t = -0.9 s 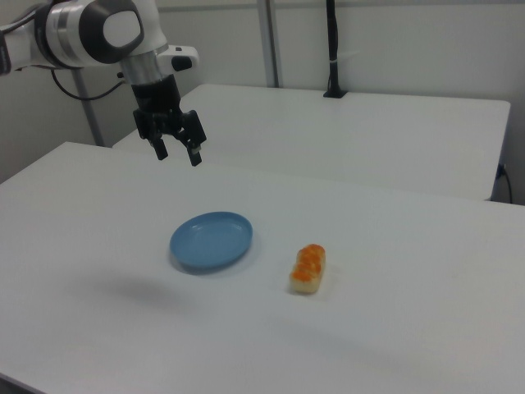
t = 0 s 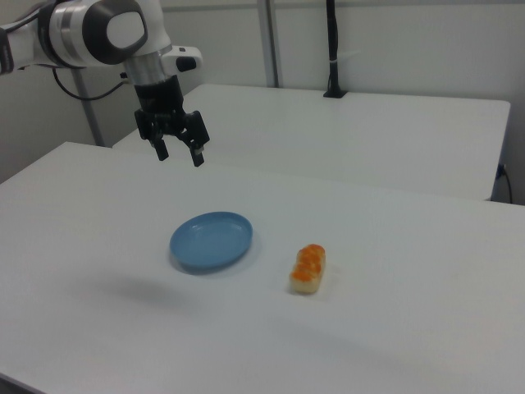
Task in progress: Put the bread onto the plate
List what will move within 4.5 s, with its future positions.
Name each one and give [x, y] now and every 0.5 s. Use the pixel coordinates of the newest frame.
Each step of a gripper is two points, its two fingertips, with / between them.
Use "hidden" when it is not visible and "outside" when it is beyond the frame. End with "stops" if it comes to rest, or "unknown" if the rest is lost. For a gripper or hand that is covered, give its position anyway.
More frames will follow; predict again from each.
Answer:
orange-topped bread: [308, 268] [308, 268] [308, 268] [308, 268] [308, 268] [308, 259] [277, 243] [221, 222] [212, 235] [213, 236]
gripper: [199, 165]/[166, 159] [221, 174]/[184, 170] [303, 220]/[264, 213] [332, 274]/[295, 265] [334, 275]/[300, 268] [320, 271]/[311, 269] [285, 236]/[278, 234] [221, 221]/[214, 219] [215, 234]/[203, 231] [227, 227]/[197, 223]

